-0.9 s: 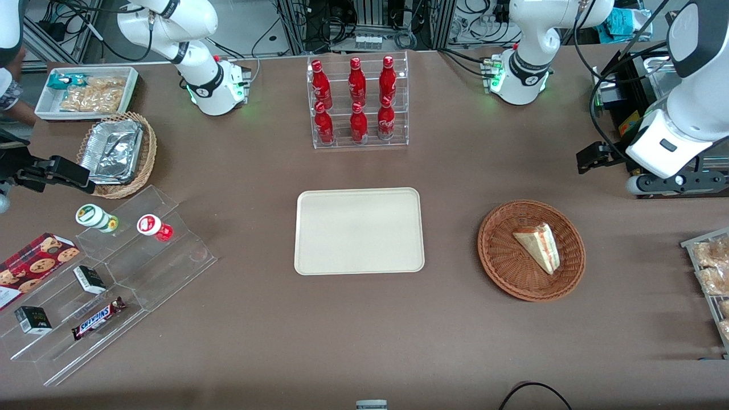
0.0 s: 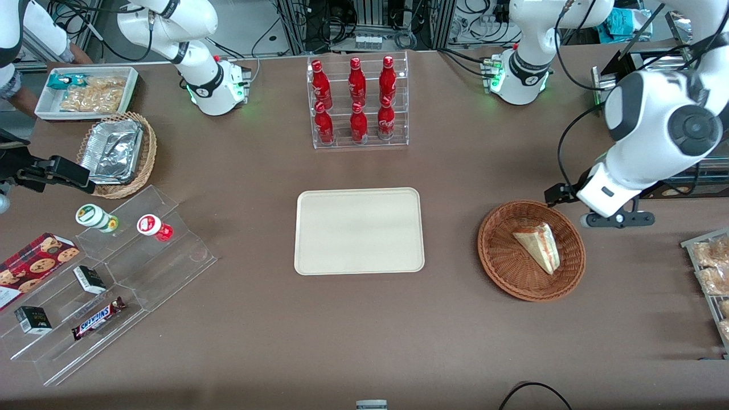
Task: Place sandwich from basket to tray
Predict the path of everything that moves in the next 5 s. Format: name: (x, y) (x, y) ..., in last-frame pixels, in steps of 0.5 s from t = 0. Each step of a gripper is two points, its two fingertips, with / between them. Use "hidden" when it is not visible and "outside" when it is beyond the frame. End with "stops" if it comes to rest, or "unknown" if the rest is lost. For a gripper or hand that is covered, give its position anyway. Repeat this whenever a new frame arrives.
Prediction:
triangular sandwich: (539, 246) (539, 246) (539, 246) (539, 246) (541, 248) (508, 245) (448, 239) (395, 233) (367, 229) stops
gripper: (551, 204)/(588, 202) (542, 226)/(573, 215) (537, 245)/(559, 225) (535, 243)/(552, 225) (540, 242)/(544, 237) (516, 237)/(521, 236) (446, 227)/(452, 226) (391, 216)/(396, 215) (366, 214)/(371, 213) (359, 218)/(371, 216) (358, 215)/(390, 208)

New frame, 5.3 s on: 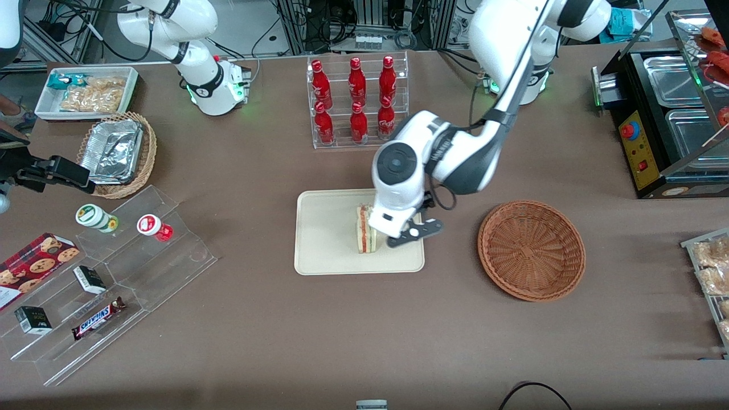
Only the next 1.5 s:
gripper: (388, 223)/(420, 212) (451, 227)/(485, 215) (501, 201)/(537, 190) (551, 166)/(591, 165)

